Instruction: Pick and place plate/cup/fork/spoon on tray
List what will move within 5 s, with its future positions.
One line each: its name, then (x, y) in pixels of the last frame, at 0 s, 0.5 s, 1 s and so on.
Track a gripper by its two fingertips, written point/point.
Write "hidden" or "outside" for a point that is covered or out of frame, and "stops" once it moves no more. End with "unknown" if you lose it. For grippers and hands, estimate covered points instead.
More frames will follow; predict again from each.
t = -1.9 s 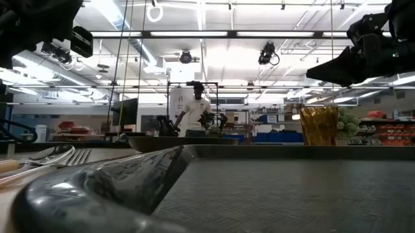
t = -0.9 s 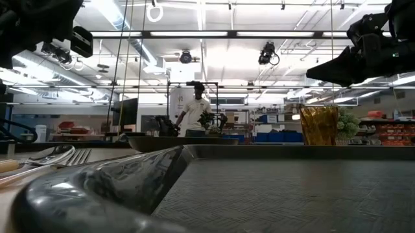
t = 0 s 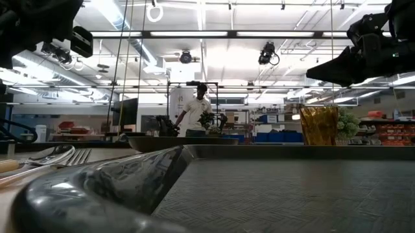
robot's left gripper: outside outside (92, 1)/outside (106, 11)/(104, 9) (113, 19)/(112, 17) (121, 23)/(120, 22) (134, 29)/(134, 27) (156, 39)/(156, 37) (177, 57)/(178, 56) (206, 58)/(207, 57) (236, 65)/(237, 65)
robot's right gripper: (307, 73)/(306, 75) (307, 73)/(306, 75) (307, 73)/(306, 75) (306, 66)/(306, 69) (308, 42)/(307, 47) (308, 43)/(306, 50) (307, 44)/(306, 51) (307, 45)/(306, 52) (308, 43)/(307, 48) (305, 32)/(305, 37) (312, 46)/(316, 48)

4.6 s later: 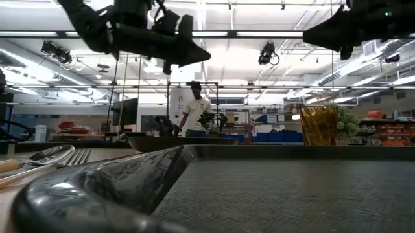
amber textured cup: (320, 128) (320, 128) (320, 128) (320, 128) (320, 128) (320, 128) (318, 128) (308, 127) (297, 126) (292, 126) (292, 126)
robot's left gripper: (211, 56)/(212, 55) (240, 70)/(241, 69) (256, 77)/(256, 77) (255, 76)/(256, 75) (257, 75)/(257, 74) (258, 76)/(261, 74) (251, 88)/(254, 86) (249, 90)/(252, 88) (269, 65)/(272, 63) (274, 82)/(280, 78) (286, 89)/(290, 88)
robot's right gripper: (303, 35)/(304, 40) (315, 50)/(320, 52) (318, 69)/(322, 70) (316, 80)/(321, 81) (320, 93)/(324, 93) (324, 101)/(327, 100) (335, 109)/(337, 109) (323, 113)/(326, 113) (309, 109)/(311, 110) (319, 103)/(321, 104) (320, 82)/(322, 82)

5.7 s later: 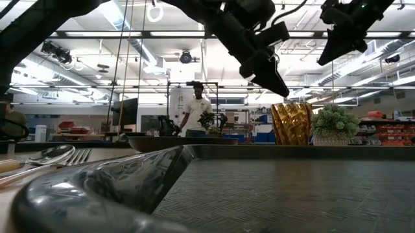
amber textured cup: (292, 126) (290, 126) (289, 126) (303, 116) (329, 99) (354, 82) (373, 93) (377, 107) (378, 110) (382, 114) (383, 115)
robot's left gripper: (288, 93)/(288, 95) (285, 101)/(284, 104) (285, 110)/(283, 114) (286, 107)/(286, 109) (291, 90)/(291, 90) (335, 48)/(335, 47) (387, 59)/(388, 59) (382, 66)/(383, 65) (381, 67)/(382, 67) (376, 72)/(379, 70) (382, 45)/(390, 38)
robot's right gripper: (319, 64)/(320, 64) (319, 71)/(320, 72) (318, 70)/(318, 71) (318, 70)/(318, 71) (318, 70)/(319, 70) (321, 67)/(321, 67) (315, 72)/(315, 72) stops

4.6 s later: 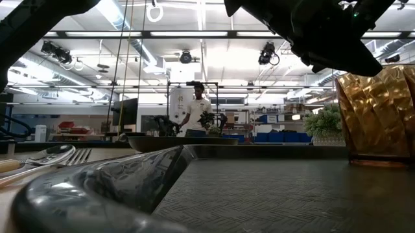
amber textured cup: (383, 115) (383, 115) (383, 115) (386, 115) (397, 116) (411, 118) (414, 119) stops
robot's left gripper: (377, 71)/(381, 69) (370, 45)/(376, 38) (324, 97)/(327, 94) (349, 137)/(355, 136) (371, 116)/(380, 113) (388, 125)/(400, 123) (403, 113)/outside (396, 108)/(409, 106) (361, 126)/(365, 127) (305, 98)/(305, 98) (236, 81)/(235, 81)
robot's right gripper: (313, 71)/(313, 71) (313, 71)/(314, 71) (313, 71)/(314, 71) (312, 70)/(313, 71) (311, 70)/(312, 70) (311, 70)/(311, 70) (311, 70)/(311, 70) (311, 69)/(311, 70) (312, 72)/(312, 72) (329, 83)/(329, 84) (347, 97)/(347, 97)

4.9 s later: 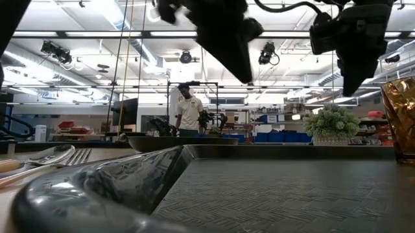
robot's left gripper: (249, 83)/(249, 83) (204, 44)/(203, 44) (196, 24)/(194, 22) (182, 7)/(181, 6) (175, 21)/(174, 20) (148, 91)/(147, 91) (155, 105)/(155, 105) (150, 109)/(150, 109) (138, 120)/(146, 118) (138, 142)/(148, 139) (140, 147)/(145, 146)
robot's right gripper: (344, 95)/(344, 96) (357, 98)/(356, 99) (379, 118)/(379, 119) (413, 126)/(412, 126) outside (334, 97)/(334, 97) (301, 83)/(301, 83) (296, 63)/(296, 63) (299, 63)/(299, 63) (297, 53)/(297, 53) (297, 54)/(296, 54)

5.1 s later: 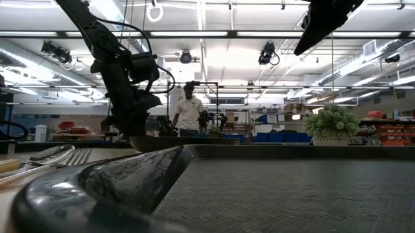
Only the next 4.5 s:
dark green plate: (185, 144) (194, 123) (204, 103) (232, 95) (295, 107) (366, 138) (403, 143) (410, 144) (412, 146) (414, 147)
robot's left gripper: (141, 147)/(144, 146) (150, 139)/(151, 139) (168, 109)/(168, 109) (190, 98)/(190, 98) (230, 115)/(231, 115) (285, 124)/(285, 124) (320, 133)/(321, 133) (337, 124)/(341, 123) (323, 126)/(337, 119) (279, 123)/(282, 117)
robot's right gripper: (296, 54)/(296, 54) (296, 54)/(296, 54) (297, 55)/(297, 55) (293, 61)/(293, 61) (295, 56)/(295, 56) (299, 46)/(299, 46) stops

